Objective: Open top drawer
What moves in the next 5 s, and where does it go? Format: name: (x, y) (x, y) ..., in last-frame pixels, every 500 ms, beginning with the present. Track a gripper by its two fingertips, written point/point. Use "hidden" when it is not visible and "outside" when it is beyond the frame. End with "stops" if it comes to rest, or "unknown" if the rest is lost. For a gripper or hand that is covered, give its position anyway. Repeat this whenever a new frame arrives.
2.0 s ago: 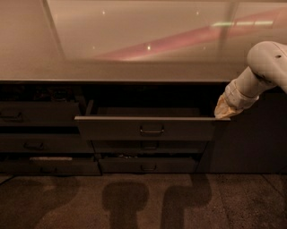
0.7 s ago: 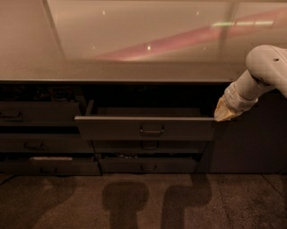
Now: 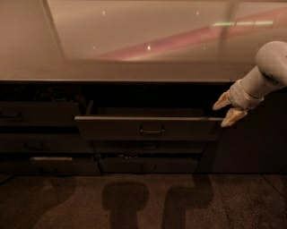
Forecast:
robot gripper: (213, 109)/(222, 126) (214, 94)/(228, 127) (217, 97)/(226, 119) (220, 106)/(222, 110) (220, 107)/(222, 110) (220, 113)/(222, 117) (216, 114)/(219, 118) (210, 113)/(213, 116) (204, 112)/(207, 115) (200, 111)/(203, 114) (196, 110)/(199, 113)

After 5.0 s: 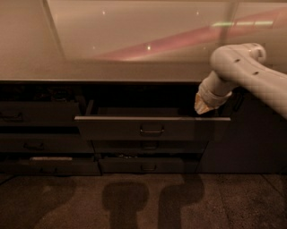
grey drawer with metal handle: (152, 120) (152, 120) (152, 120) (152, 120) (152, 121) (152, 121) (152, 121) (152, 121) (152, 122) (152, 124) (152, 128)
green snack bag: hidden hidden hidden (140, 85) (140, 85) (140, 85) (140, 85) (140, 85) (140, 86) (140, 89) (140, 94)
robot gripper: (196, 110)/(199, 113) (197, 109)/(200, 113) (197, 111)/(200, 115) (196, 114)/(199, 118) (195, 111)/(198, 114) (195, 107)/(199, 110) (196, 108)/(199, 112) (196, 109)/(199, 112) (195, 112)/(199, 116) (196, 118)/(199, 121) (196, 122)/(200, 125)

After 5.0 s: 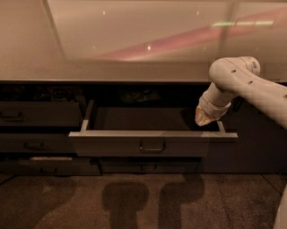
grey drawer with metal handle: (152, 128) (152, 132) (152, 134) (153, 139) (154, 150) (154, 158) (154, 158) (155, 161) (156, 168) (156, 171) (156, 171)
green snack bag: (140, 94) (139, 99) (139, 102) (138, 107) (138, 117) (138, 124) (138, 124) (138, 127) (139, 133) (138, 136) (138, 136)
robot gripper: (196, 122)/(200, 125) (197, 122)/(200, 125) (194, 117)/(204, 135) (190, 112)/(211, 150) (198, 122)/(222, 170) (205, 133)/(229, 184) (204, 135)/(229, 184) (207, 148)/(228, 190) (209, 155)/(231, 201) (209, 158)/(233, 207) (209, 157)/(232, 208)

